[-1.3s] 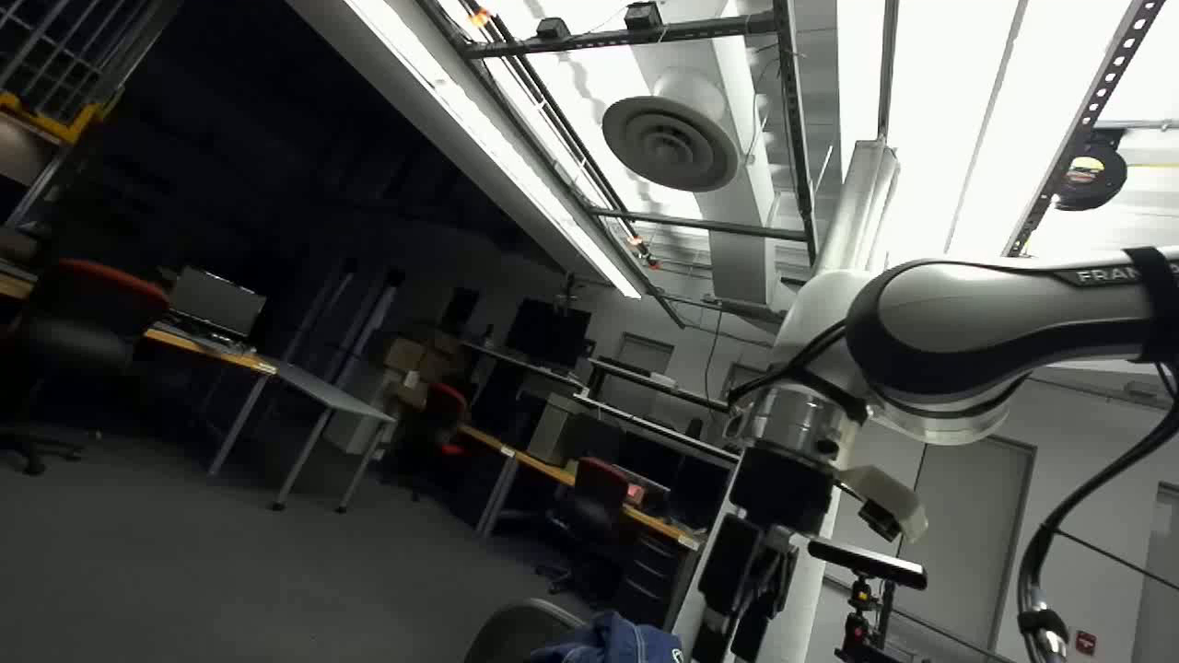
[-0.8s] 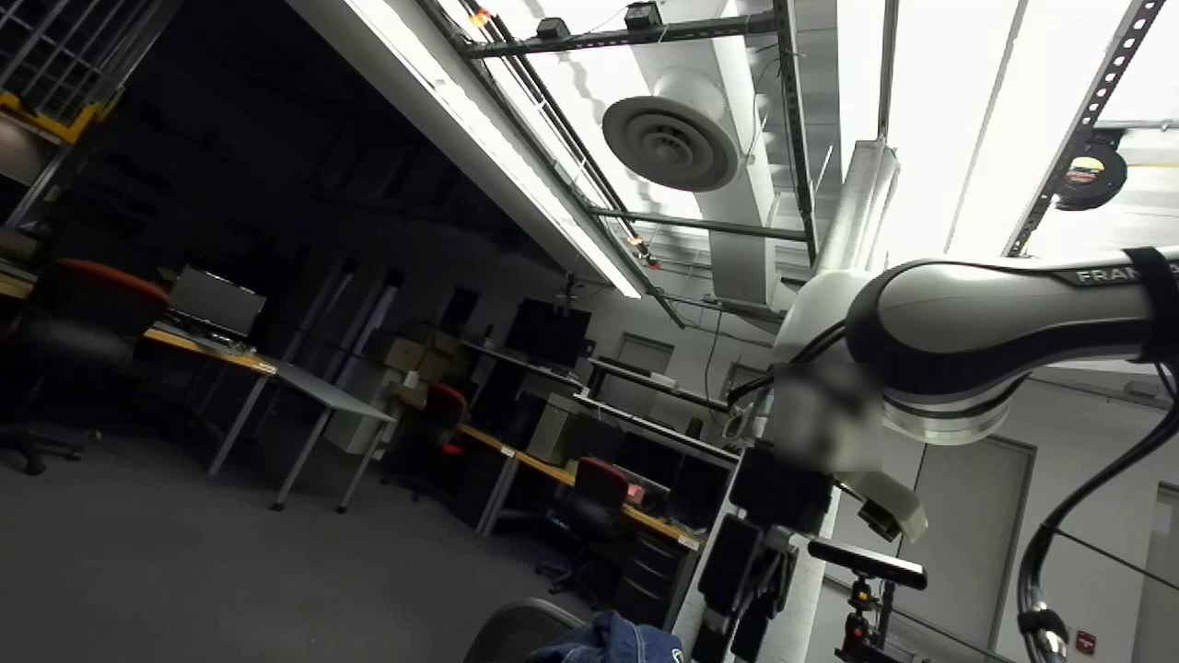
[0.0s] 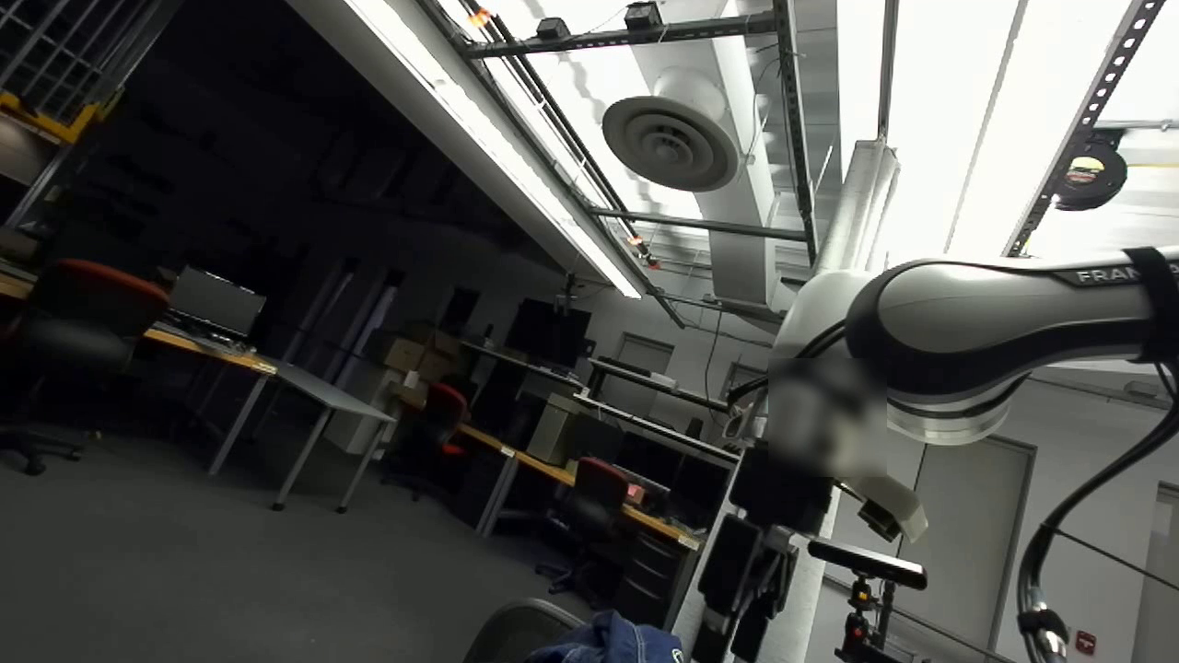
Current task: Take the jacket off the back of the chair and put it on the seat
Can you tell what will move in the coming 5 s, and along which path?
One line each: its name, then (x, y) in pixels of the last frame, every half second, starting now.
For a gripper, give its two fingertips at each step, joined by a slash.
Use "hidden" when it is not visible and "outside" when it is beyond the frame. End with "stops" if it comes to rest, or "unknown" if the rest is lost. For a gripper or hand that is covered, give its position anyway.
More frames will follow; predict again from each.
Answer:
blue denim jacket: (612, 646) (612, 646) (612, 646) (612, 646) (612, 646) (612, 646) (612, 646) (612, 646) (609, 648) (604, 650) (583, 633)
gripper: (741, 655)/(706, 661) (741, 655)/(706, 661) (736, 656)/(699, 661) (703, 640)/(654, 632) outside outside outside outside outside outside (619, 611)/(612, 609)

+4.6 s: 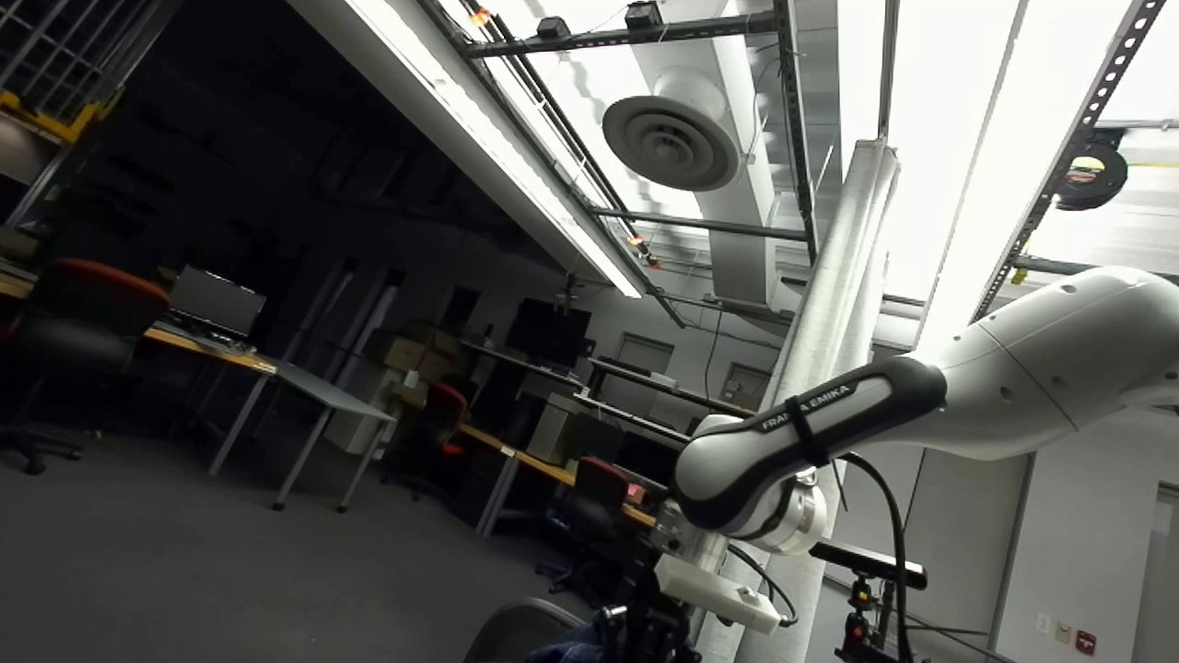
blue denim jacket: (602, 650) (578, 626) (540, 571) (473, 516) (376, 463) (334, 460) (421, 532) (464, 560) (468, 591) hidden hidden
gripper: outside (616, 577)/(609, 574) (586, 438)/(580, 435) (562, 314)/(556, 311) (548, 179)/(542, 174) (541, 185)/(534, 180) (556, 349)/(551, 347) (532, 414)/(528, 413) (528, 519)/(520, 517) (581, 527)/(557, 528) (583, 532)/(551, 542)

